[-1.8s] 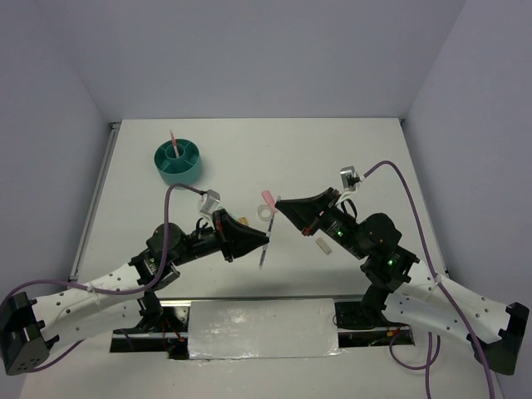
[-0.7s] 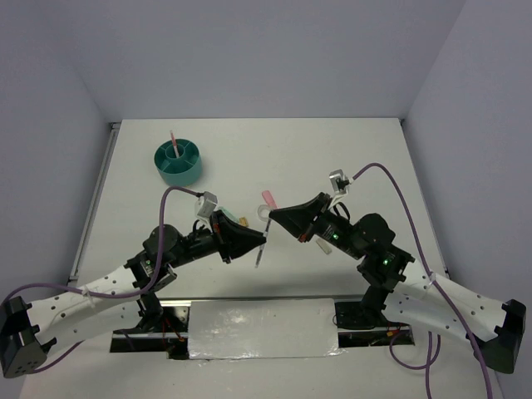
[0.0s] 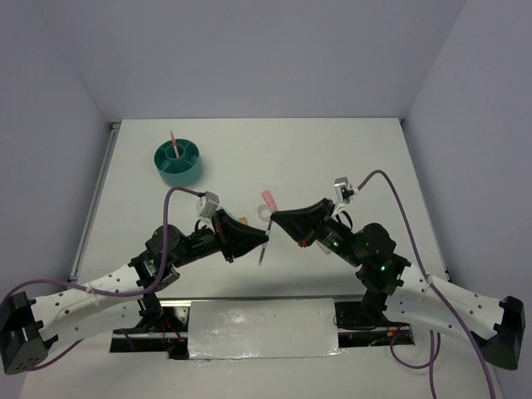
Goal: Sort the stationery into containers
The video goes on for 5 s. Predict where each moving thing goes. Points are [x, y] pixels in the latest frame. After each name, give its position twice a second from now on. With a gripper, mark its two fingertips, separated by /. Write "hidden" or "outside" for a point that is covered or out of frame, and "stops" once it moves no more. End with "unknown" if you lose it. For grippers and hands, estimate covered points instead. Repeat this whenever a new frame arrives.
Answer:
blue and clear pen: [266, 238] [265, 235] [267, 233] [268, 231] [265, 231] [261, 233] [261, 236] [260, 237] [257, 235] [249, 232] [246, 232]
robot's left gripper: [267, 233]/[267, 234] [265, 230]/[266, 231] [267, 225]/[268, 226] [269, 226]/[269, 227] [274, 232]/[276, 236] [274, 234]/[275, 236] [275, 239]/[275, 242] [273, 239]/[273, 241] [270, 238]/[271, 240] [262, 233]/[262, 236] [260, 231]/[260, 234]
robot's right gripper: [271, 214]/[271, 214] [264, 215]/[266, 213] [262, 226]/[264, 221] [265, 221]/[265, 221] [260, 226]/[260, 226] [259, 234]/[265, 219] [251, 218]/[259, 203] [253, 214]/[253, 213] [253, 216]/[253, 215] [243, 213]/[244, 212] [236, 220]/[242, 212]

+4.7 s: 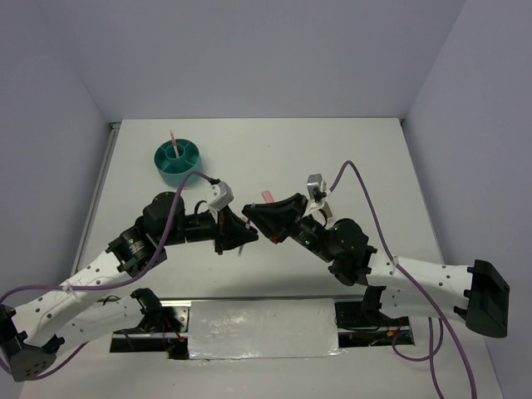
blue and clear pen: [246, 230] [247, 233] [247, 234] [246, 227] [234, 194] hidden hidden hidden hidden hidden hidden
robot's left gripper: [258, 232]/[259, 235] [260, 236]/[260, 239] [259, 237]/[259, 239] [258, 227]/[259, 230] [241, 186]/[243, 187] [163, 126]/[166, 125] [158, 120]/[161, 119] [157, 128]/[160, 127] [162, 135]/[164, 134] [160, 144]/[179, 136] [145, 145]/[166, 127]
robot's right gripper: [240, 212]/[241, 210] [235, 226]/[242, 215] [235, 229]/[244, 216] [243, 242]/[253, 221] [270, 229]/[284, 209] [272, 238]/[287, 219] [270, 244]/[285, 221] [269, 243]/[284, 220] [271, 243]/[286, 219] [273, 241]/[289, 218] [272, 225]/[291, 209]

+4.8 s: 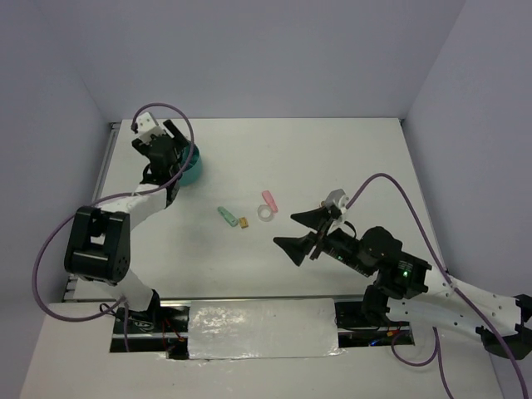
grey-white eraser: hidden hidden [323, 246] [323, 246] [323, 246] [323, 246] [307, 246] [266, 244] [233, 237] [219, 226] hidden
robot's left gripper: [154, 140]/[174, 128] [149, 165]/[170, 147] [161, 204]/[188, 200] [168, 208]/[194, 207] [169, 207]/[195, 207] [170, 207]/[196, 208] [171, 207]/[197, 208] [187, 210]/[209, 211] [205, 211]/[216, 211] [210, 213]/[217, 214] [214, 213]/[218, 214]
robot's right gripper: [273, 237]/[290, 215] [278, 226]/[299, 217] [300, 232]/[324, 230] [308, 246]/[330, 247] [311, 247]/[332, 248] [310, 246]/[332, 247] [311, 250]/[320, 249] [286, 255]/[289, 254] [226, 243]/[230, 239] [217, 230]/[221, 227] [213, 227]/[217, 223]

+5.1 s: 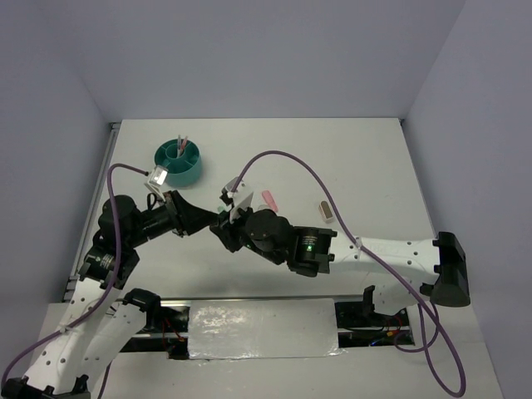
grey-white eraser: hidden hidden [215, 220] [217, 219] hidden hidden [182, 164] [155, 133] [165, 129] [175, 133] hidden
robot's left gripper: [215, 214]/[219, 214] [214, 211]/[220, 212] [212, 204]/[218, 205] [214, 206]/[220, 207] [216, 207]/[220, 208] [218, 204]/[218, 204] [165, 145]/[165, 145] [147, 121]/[147, 121] [164, 121]/[164, 121] [176, 127]/[177, 127] [171, 132]/[180, 134]
robot's right gripper: [212, 226]/[216, 222] [212, 224]/[217, 221] [215, 224]/[219, 220] [216, 223]/[221, 219] [217, 219]/[221, 216] [216, 215]/[221, 211] [252, 229]/[270, 214] [268, 241]/[283, 226] [259, 252]/[274, 236] stops

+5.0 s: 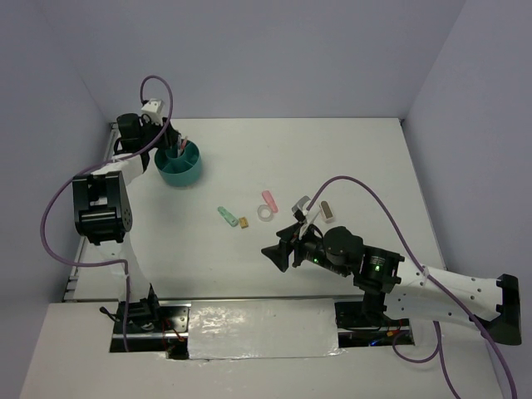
small yellow eraser: [244, 222] [244, 222] [244, 222] [244, 222] [244, 222] [244, 222] hidden hidden hidden [224, 222] [232, 213]
robot's left gripper: [172, 132]/[180, 134] [169, 134]/[178, 135] [165, 133]/[178, 135] [164, 133]/[178, 136] [161, 129]/[176, 131] [129, 70]/[159, 63] [147, 181]/[174, 174] [158, 199]/[183, 196] [161, 199]/[186, 197] [210, 212]/[227, 210] [223, 207]/[235, 203]
robot's right gripper: [262, 249]/[276, 233] [262, 248]/[277, 232] [262, 248]/[277, 232] [263, 248]/[278, 231] [262, 246]/[278, 230] [255, 220]/[268, 214] [241, 228]/[253, 222] [240, 227]/[252, 221] [244, 223]/[249, 220] [228, 229]/[233, 225] [231, 217]/[237, 213]

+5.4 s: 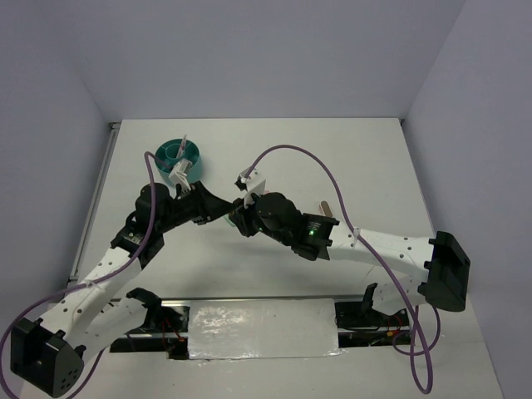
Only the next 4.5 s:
small yellow eraser: [233, 211] hidden [156, 126] [160, 125] [164, 134] hidden hidden hidden hidden hidden
robot's left gripper: [231, 206]/[235, 205] [232, 203]/[233, 203] [164, 129]/[165, 128] [152, 119]/[153, 118] [156, 128]/[157, 127] [163, 135]/[164, 134] [163, 144]/[172, 134] [160, 140]/[170, 128] [137, 136]/[159, 116] [145, 194]/[172, 186]
robot's right gripper: [230, 216]/[236, 212] [221, 220]/[244, 203] [253, 216]/[278, 198] [262, 228]/[286, 212] [259, 232]/[283, 215] [258, 234]/[282, 217] [257, 235]/[281, 217] [257, 235]/[281, 218] [254, 219]/[280, 209] [251, 217]/[260, 212]

